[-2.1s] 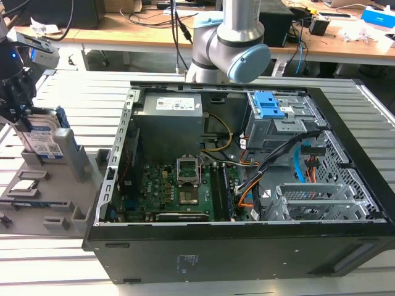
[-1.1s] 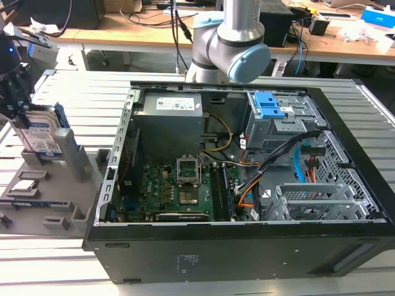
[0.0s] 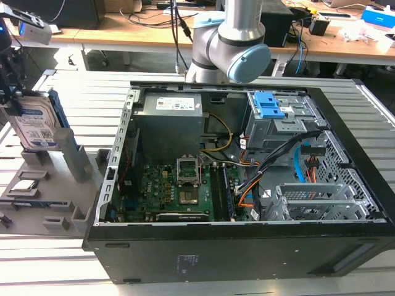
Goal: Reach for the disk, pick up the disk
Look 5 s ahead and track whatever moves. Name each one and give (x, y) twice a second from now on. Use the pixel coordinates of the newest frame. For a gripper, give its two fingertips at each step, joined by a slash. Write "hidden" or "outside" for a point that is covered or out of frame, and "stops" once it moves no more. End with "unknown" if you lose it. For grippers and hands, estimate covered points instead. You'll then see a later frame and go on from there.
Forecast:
hard disk in blue caddy: (38, 121) (35, 116) (32, 109) (28, 101) (25, 93) (21, 86) (18, 78) (15, 70) (11, 62) (7, 54) (4, 45)
gripper: (22, 103)/(14, 112) (19, 98)/(12, 107) (16, 91)/(8, 99) (12, 84)/(4, 93) (7, 74)/outside (2, 65)/outside outside outside outside outside outside

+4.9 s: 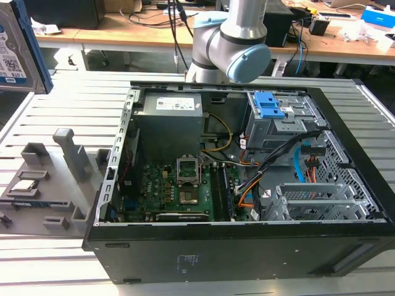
hard disk in blue caddy: (4, 47) (3, 40) (2, 33) (1, 26) (1, 17) (1, 11) (1, 7) (1, 5) (1, 3) hidden hidden

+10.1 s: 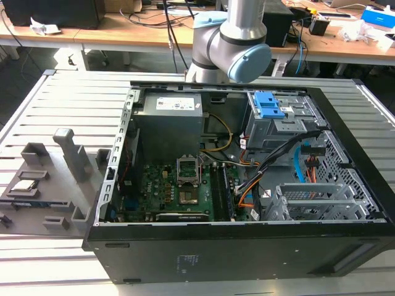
hard disk in blue caddy: hidden hidden (1, 1) (1, 1) (1, 2) (1, 2) (1, 3) (1, 4) (1, 6) (1, 8) (1, 9)

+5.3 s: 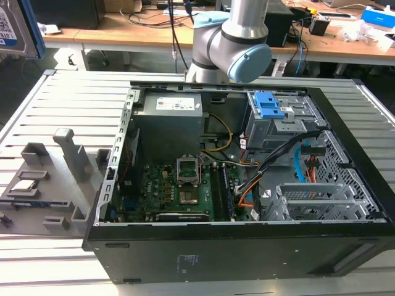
hard disk in blue caddy: (1, 10) (2, 16) (2, 21) (4, 27) (6, 33) (10, 40) (12, 45) (15, 50) (17, 55) (21, 62) (23, 67)
gripper: outside outside outside outside outside outside outside outside outside (0, 42)/outside (2, 45)/outside

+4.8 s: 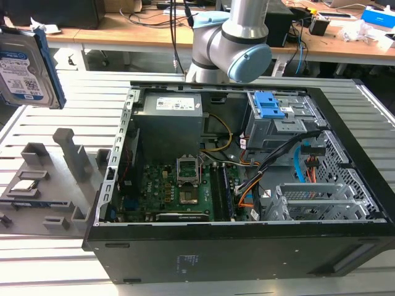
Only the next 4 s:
hard disk in blue caddy: (23, 67) (23, 67) (20, 62) (16, 54) (14, 49) (23, 49) (37, 50) (53, 51) (72, 52)
gripper: (2, 45)/outside (2, 45)/outside outside outside outside outside (18, 26)/(11, 33) (35, 27)/(29, 34) (55, 28)/(50, 35)

